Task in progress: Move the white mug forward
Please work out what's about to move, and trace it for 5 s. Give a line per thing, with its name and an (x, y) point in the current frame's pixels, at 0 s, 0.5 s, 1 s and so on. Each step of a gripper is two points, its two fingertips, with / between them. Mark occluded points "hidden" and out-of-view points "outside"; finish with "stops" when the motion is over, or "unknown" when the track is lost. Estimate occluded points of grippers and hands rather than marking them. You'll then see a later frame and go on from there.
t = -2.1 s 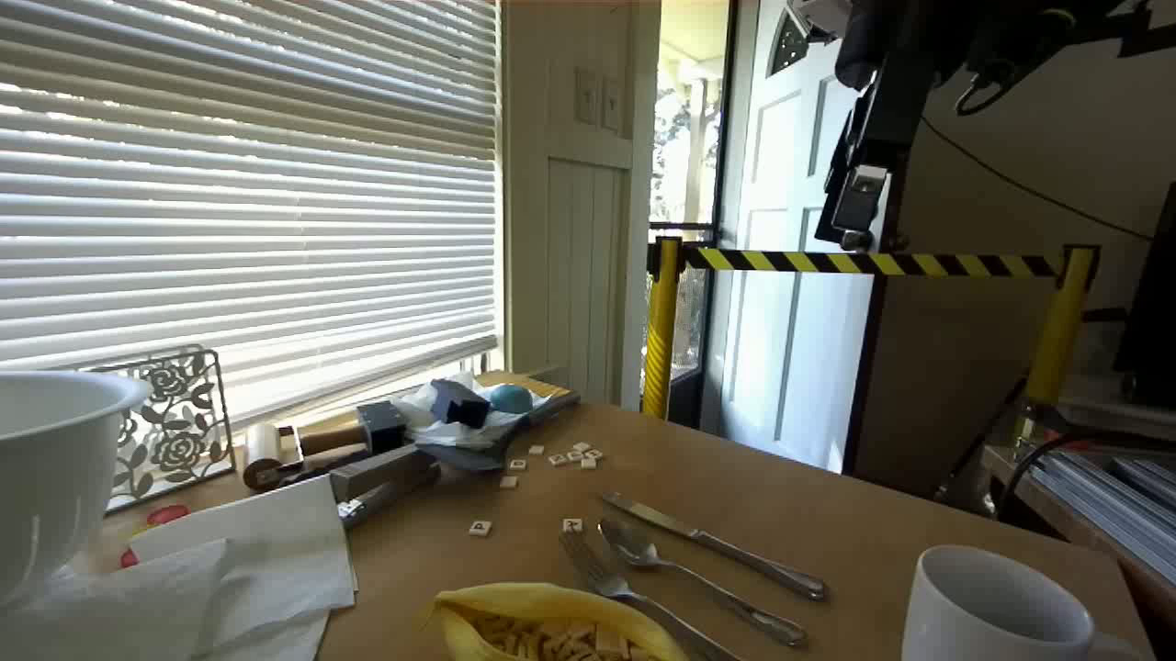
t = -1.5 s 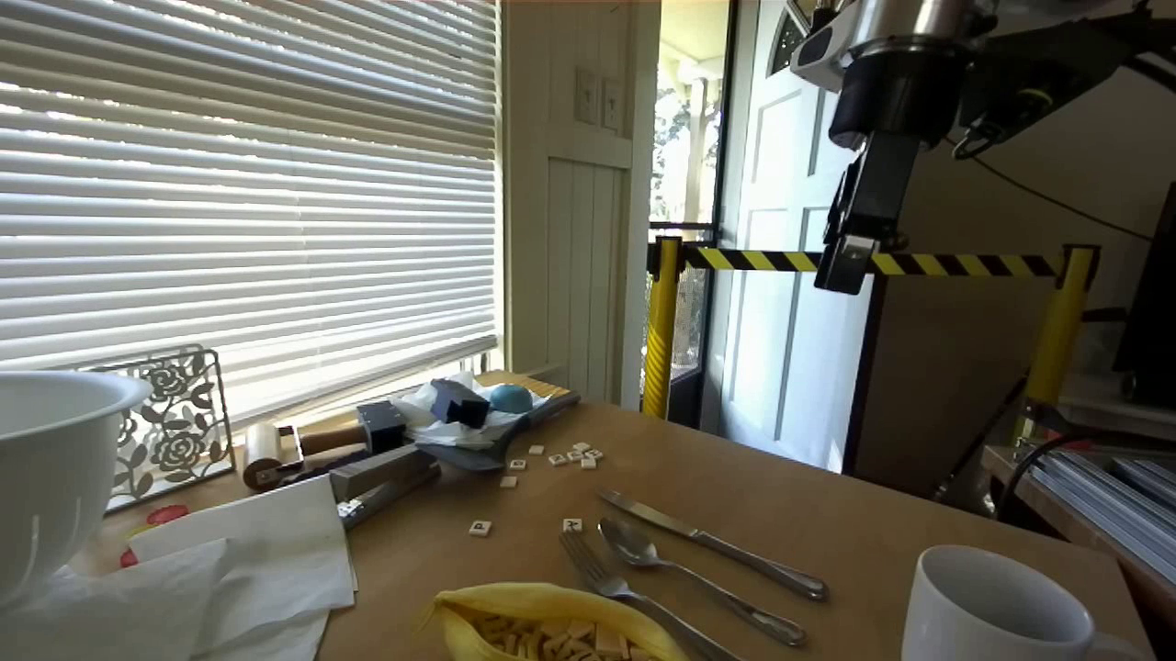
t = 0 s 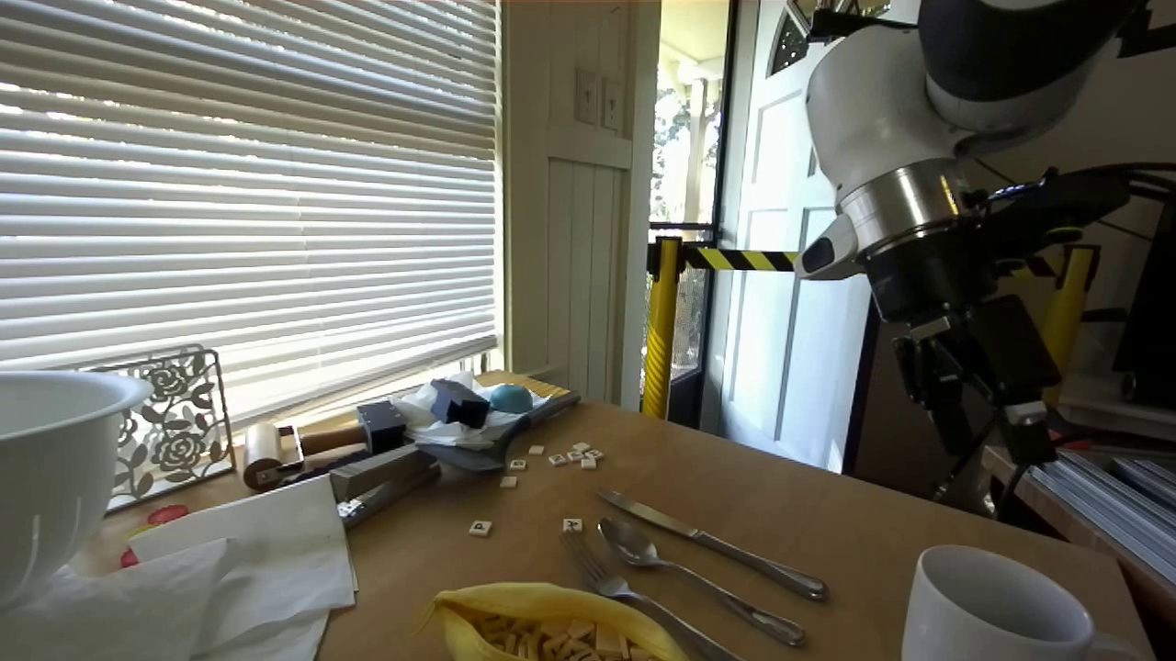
white mug: (1001, 626) (1001, 626) (1001, 626) (1000, 626) (997, 626) (983, 624) (961, 619) (953, 619) (994, 532) (1030, 392) (989, 348)
gripper: (964, 453)/(1031, 462) (958, 456)/(1028, 466) (920, 482)/(990, 510) (895, 514)/(963, 559) (901, 551)/(955, 594) (898, 565)/(938, 598) (898, 575)/(911, 586) (897, 578)/(905, 585) (963, 578)/(975, 588) (977, 342)/(985, 346) (959, 311)/(965, 314)

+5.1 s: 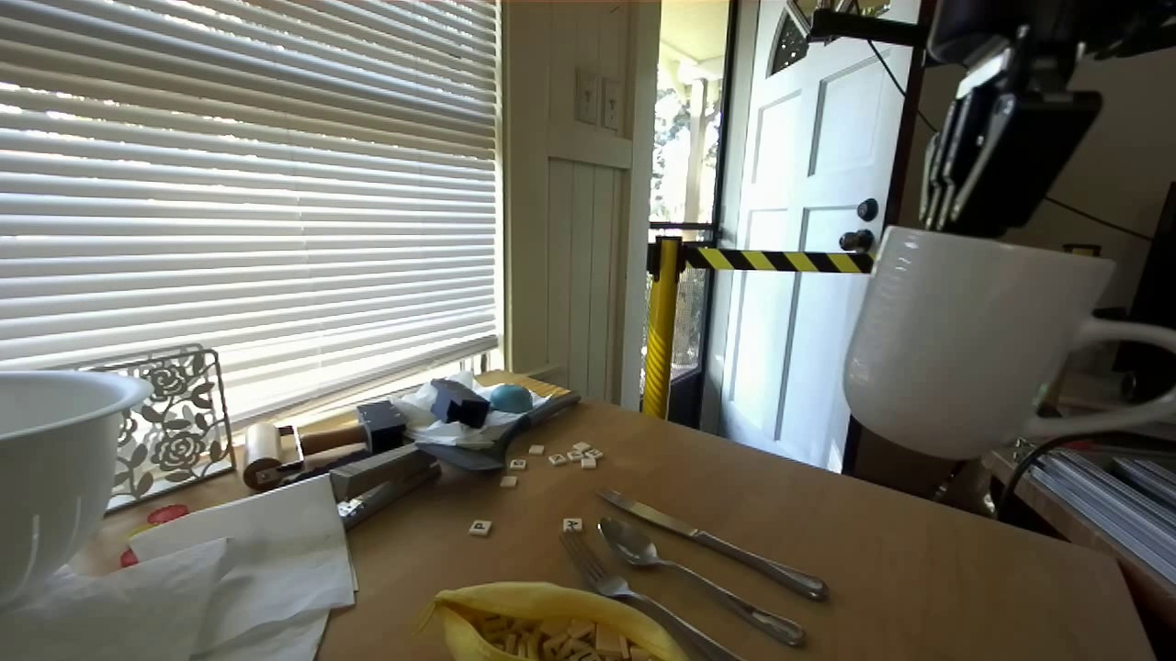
white mug: (983, 343) (769, 258) (548, 175) (441, 239) (421, 312) (420, 339) (417, 412) (426, 464) (434, 502) (421, 520) (417, 520)
gripper: (937, 301)/(942, 304) (729, 160)/(724, 157) (577, 151)/(567, 148) (494, 223)/(483, 223) (472, 294)/(461, 295) (472, 321)/(461, 322) (463, 392)/(453, 394) (471, 440)/(462, 443) (476, 473)/(468, 477) (461, 488)/(454, 493) (458, 486)/(450, 491)

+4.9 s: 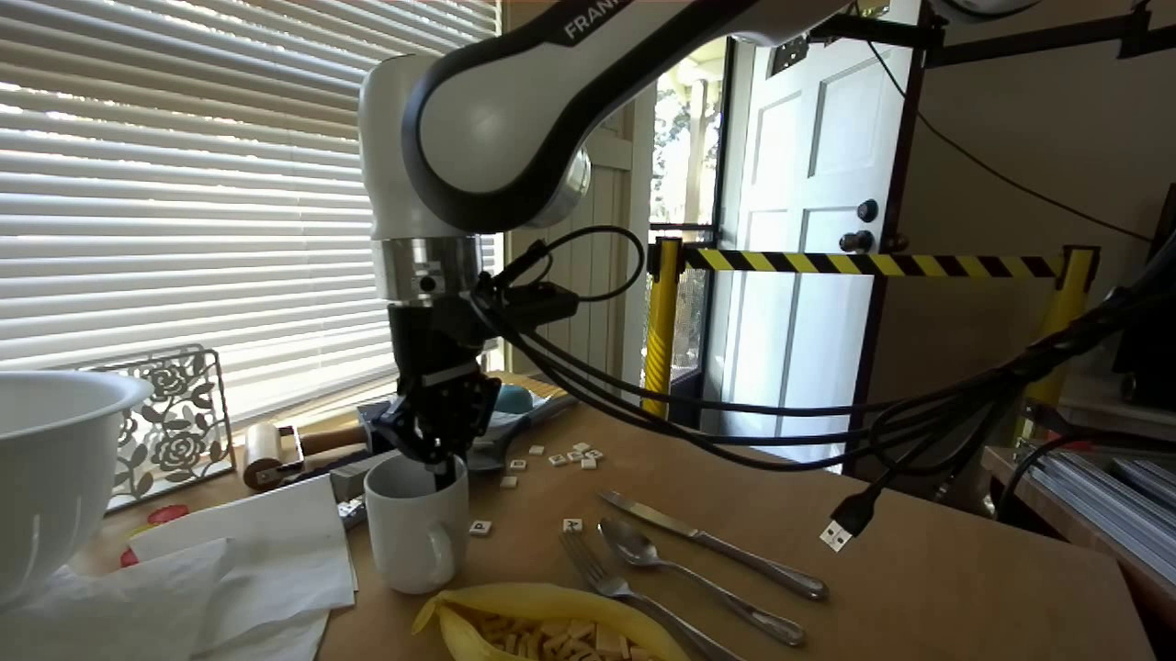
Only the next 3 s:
gripper: (458, 487)/(450, 492) (457, 489)/(450, 493) (461, 483)/(439, 497) (463, 457)/(400, 492) (446, 343)/(343, 340) (544, 260)/(463, 257) (735, 238)/(682, 263)

